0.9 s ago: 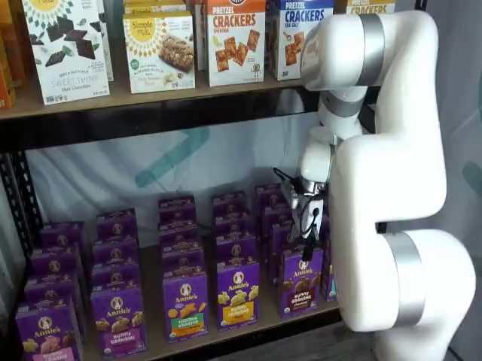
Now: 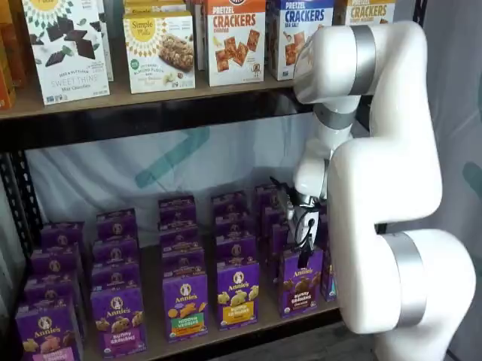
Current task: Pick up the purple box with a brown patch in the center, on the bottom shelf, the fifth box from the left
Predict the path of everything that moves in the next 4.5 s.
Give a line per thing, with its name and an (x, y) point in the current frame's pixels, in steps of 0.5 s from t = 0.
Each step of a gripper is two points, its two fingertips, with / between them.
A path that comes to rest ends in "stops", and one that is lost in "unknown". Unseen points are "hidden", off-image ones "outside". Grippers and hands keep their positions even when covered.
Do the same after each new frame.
robot gripper: (302, 268)/(297, 253) (302, 270)/(296, 254) (302, 272)/(296, 256) (301, 274)/(296, 258) (301, 275)/(296, 260) (300, 276)/(296, 261) (300, 276)/(296, 265) (300, 276)/(297, 268) stops

